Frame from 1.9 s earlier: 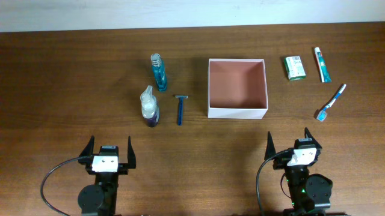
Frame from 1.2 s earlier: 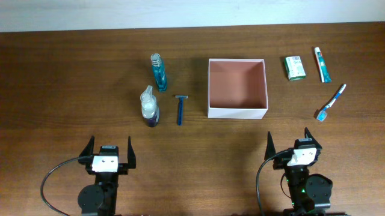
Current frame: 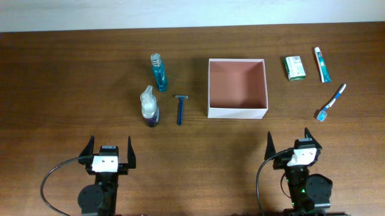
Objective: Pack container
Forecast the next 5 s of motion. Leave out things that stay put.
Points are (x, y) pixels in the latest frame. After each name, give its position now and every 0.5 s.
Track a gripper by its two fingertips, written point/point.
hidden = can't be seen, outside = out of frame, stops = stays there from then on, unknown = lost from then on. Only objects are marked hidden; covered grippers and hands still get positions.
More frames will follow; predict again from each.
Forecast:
robot's left gripper: (94, 137)/(127, 138) (94, 137)/(127, 138) (85, 131)/(122, 130) (75, 107)/(121, 115) (116, 35)/(149, 65) (132, 6)/(156, 24) (129, 26)/(162, 35) (124, 43)/(159, 47) (130, 50)/(162, 52) (140, 52)/(170, 52) (142, 62)/(170, 59)

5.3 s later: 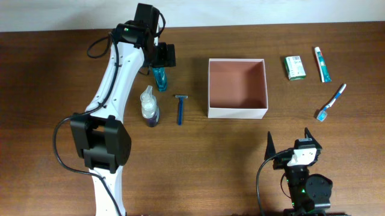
robot's left gripper: (143, 64)/(170, 61) (145, 67)/(172, 65) (146, 62)/(172, 59) (145, 67)/(172, 64) (147, 67)/(169, 65) (144, 69)/(168, 67) (144, 70)/(170, 68) (145, 67)/(169, 65) (148, 64)/(165, 63) (149, 66)/(163, 65) (151, 68)/(161, 67)

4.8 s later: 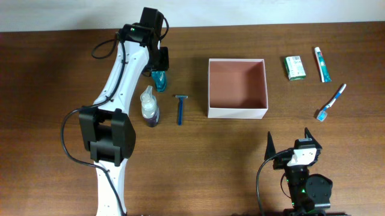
teal mouthwash bottle: (158, 74) (158, 74) (158, 74) (158, 74) (158, 74) (159, 67) (173, 57) (203, 59) (226, 62) (225, 71) (222, 75)
robot's left gripper: (150, 68)/(162, 67) (150, 67)/(162, 67) (150, 61)/(164, 61) (150, 64)/(163, 65) (151, 66)/(161, 67) (151, 63)/(162, 63) (154, 34)/(166, 35) (197, 34)/(210, 35) (219, 45)/(233, 46) (219, 59)/(231, 60) (218, 68)/(229, 70)

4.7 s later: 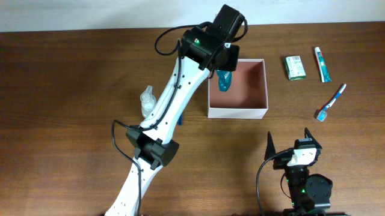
teal mouthwash bottle: (224, 74) (221, 75) (218, 75) (216, 76) stops
robot's left gripper: (219, 60)/(230, 61) (216, 67)/(227, 69) (214, 64)/(225, 65) (213, 66)/(224, 68) (211, 66)/(225, 69) (206, 54)/(226, 56) (183, 18)/(217, 19) (100, 29)/(137, 23) (79, 48)/(117, 42) (110, 80)/(144, 79) (126, 89)/(157, 93)

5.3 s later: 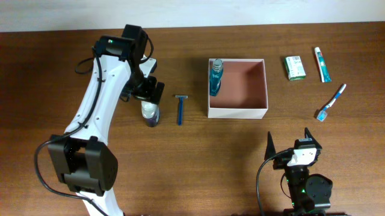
robot's left gripper: (129, 96)/(157, 102) (131, 96)/(157, 102) (131, 95)/(157, 102) (131, 93)/(157, 100) (132, 95)/(157, 102) (135, 98)/(153, 103) (139, 99)/(150, 102) (139, 86)/(150, 89) (131, 86)/(148, 90) (135, 93)/(151, 97) (138, 99)/(154, 102)

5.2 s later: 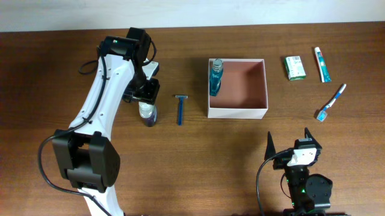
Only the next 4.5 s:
clear pump bottle with purple liquid: (147, 109) (147, 109) (147, 109) (148, 107) (150, 87) (161, 65) (200, 59) (207, 75) (221, 74) (230, 74)
robot's left gripper: (137, 100)/(153, 104) (138, 97)/(154, 101) (138, 100)/(153, 103) (142, 100)/(149, 101) (141, 84)/(149, 86) (152, 54)/(161, 56) (192, 46)/(201, 50) (224, 34)/(231, 38) (235, 36)/(242, 40) (242, 39)/(248, 43)

